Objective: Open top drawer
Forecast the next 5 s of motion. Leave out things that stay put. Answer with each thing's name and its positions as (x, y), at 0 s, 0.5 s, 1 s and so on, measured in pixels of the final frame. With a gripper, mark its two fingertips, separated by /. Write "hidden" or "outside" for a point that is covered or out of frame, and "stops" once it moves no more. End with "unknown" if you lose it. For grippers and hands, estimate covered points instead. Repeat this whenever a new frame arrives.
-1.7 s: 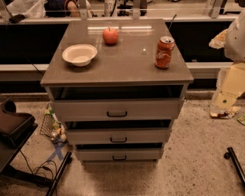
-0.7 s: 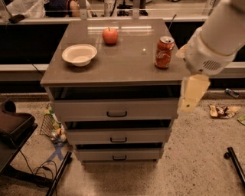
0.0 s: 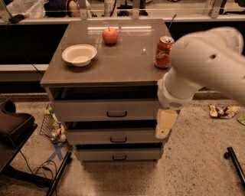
grey drawer with black handle: (117, 104) (117, 104) (117, 104) (117, 104) (117, 104) (117, 104) (117, 104) (117, 106) (117, 111) (117, 115) (117, 116)
robot gripper: (160, 137)/(158, 83) (156, 146)/(154, 94) (144, 148)/(144, 97) (131, 148)/(132, 99) (122, 150)/(123, 103) (116, 153)/(118, 111) (115, 144)/(116, 119) (115, 134)/(116, 125) (116, 136)/(116, 131) (116, 139)/(117, 135) (117, 141)/(117, 137)

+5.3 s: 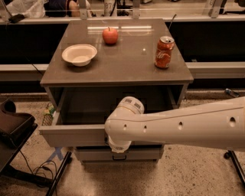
robot gripper: (118, 142)/(118, 139) (118, 146)/(119, 142) (119, 150)/(120, 146) (119, 148)/(120, 145) (119, 147)/(119, 144) (121, 123)/(121, 120) (128, 101)/(128, 97) (142, 98)/(143, 95) (157, 96)/(157, 93) (155, 99)/(155, 96) (154, 110)/(154, 107)

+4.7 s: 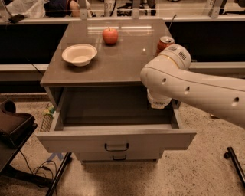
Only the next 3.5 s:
grey drawer with black handle: (116, 120) (116, 120) (116, 121) (116, 124) (116, 129) (116, 135) (116, 138) (116, 138)
robot gripper: (154, 103)/(154, 99) (154, 114)/(154, 111) (158, 130)/(158, 127) (161, 139)/(161, 135) (163, 147)/(163, 144) (165, 157)/(165, 153) (166, 161)/(166, 157) (166, 162)/(166, 159)

